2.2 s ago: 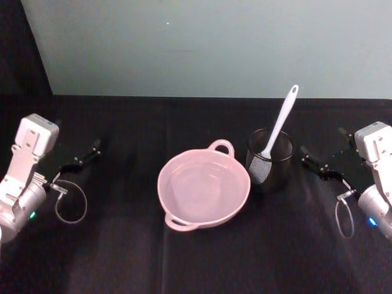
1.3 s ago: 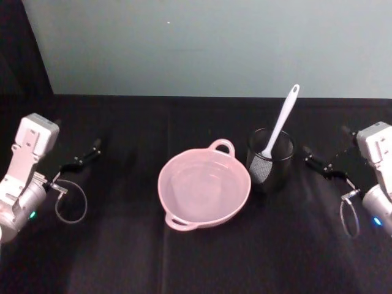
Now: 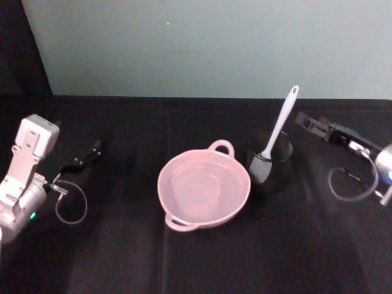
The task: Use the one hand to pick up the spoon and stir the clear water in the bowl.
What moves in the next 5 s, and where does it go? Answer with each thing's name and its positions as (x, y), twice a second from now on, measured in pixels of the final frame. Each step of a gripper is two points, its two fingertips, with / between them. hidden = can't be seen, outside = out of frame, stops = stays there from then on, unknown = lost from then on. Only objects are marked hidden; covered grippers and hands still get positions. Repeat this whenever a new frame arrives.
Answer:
white silicone spatula: (274, 135) (274, 135) (274, 135) (274, 135) (274, 135) (281, 127) (275, 100) (265, 69) (241, 91) (215, 126) (188, 161)
robot's right gripper: (298, 118)/(319, 121) (277, 109)/(297, 111) (272, 106)/(293, 108) (275, 106)/(290, 108) (281, 107)/(286, 108) (287, 102)/(290, 101) (295, 63)/(299, 61) (282, 23)/(286, 20) (227, 85)/(231, 81) (213, 126)/(217, 123) (186, 137)/(189, 134)

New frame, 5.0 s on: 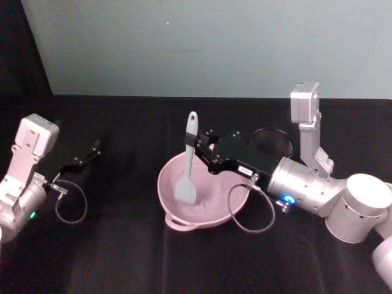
white silicone spatula: (188, 161) (201, 139) (216, 148) (196, 163) (206, 162) (216, 160) (200, 148) (215, 137) (215, 147) (197, 138) (218, 142)
robot's right gripper: (186, 137)/(189, 134) (198, 113)/(202, 109) (216, 130)/(220, 126) (188, 136)/(191, 132) (211, 108)/(215, 105) (213, 137)/(217, 133) (186, 123)/(190, 120) (219, 103)/(224, 100) (201, 135)/(205, 133) (191, 113)/(196, 111) (218, 119)/(222, 116)

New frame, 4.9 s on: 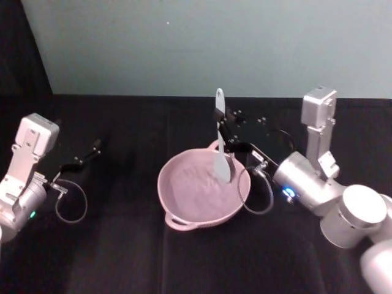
white silicone spatula: (221, 138) (206, 161) (191, 140) (214, 139) (206, 154) (198, 149) (217, 153) (208, 145) (195, 138) (194, 150) (193, 162)
robot's right gripper: (216, 114)/(220, 112) (201, 134)/(205, 131) (187, 113)/(191, 110) (218, 110)/(222, 107) (192, 136)/(196, 133) (194, 110)/(198, 107) (219, 119)/(223, 116) (186, 139)/(189, 137) (198, 105)/(203, 102) (219, 116)/(223, 113) (189, 137)/(192, 134)

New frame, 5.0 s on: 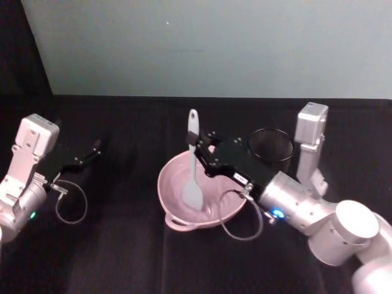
white silicone spatula: (193, 162) (214, 138) (208, 161) (190, 150) (184, 150) (182, 156) (179, 161) (211, 140) (209, 160) (189, 155) (208, 144)
robot's right gripper: (189, 137)/(192, 134) (208, 108)/(212, 106) (209, 138)/(213, 134) (177, 130)/(181, 127) (215, 111)/(219, 107) (209, 150)/(213, 146) (173, 140)/(177, 136) (205, 111)/(209, 108) (206, 139)/(210, 135) (174, 136)/(178, 133) (201, 112)/(206, 109)

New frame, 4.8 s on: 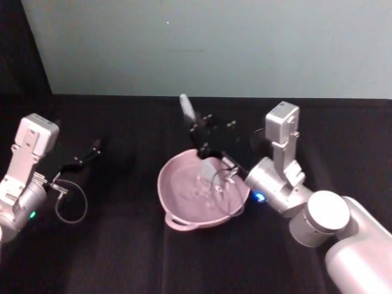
white silicone spatula: (198, 142) (224, 149) (198, 173) (188, 153) (201, 149) (221, 148) (229, 147) (219, 145) (213, 151) (210, 149) (206, 141)
robot's right gripper: (185, 119)/(189, 116) (213, 126)/(217, 122) (185, 148)/(188, 145) (172, 128)/(176, 125) (194, 113)/(198, 110) (216, 122)/(220, 119) (233, 131)/(236, 128) (221, 129)/(224, 125) (216, 131)/(219, 127) (194, 142)/(197, 138) (199, 120)/(203, 117)

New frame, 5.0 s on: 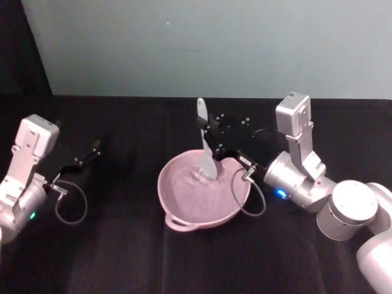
white silicone spatula: (206, 141) (214, 149) (241, 115) (283, 87) (285, 104) (280, 120) (276, 129) (274, 135) (276, 137) (278, 138) (280, 140)
robot's right gripper: (199, 120)/(203, 117) (211, 132)/(214, 128) (237, 96)/(241, 93) (299, 48)/(303, 48) (297, 75)/(300, 75) (285, 96)/(289, 96) (281, 106)/(284, 106) (279, 107)/(284, 106) (273, 106)/(289, 105) (269, 111)/(292, 106) (283, 115)/(312, 102)

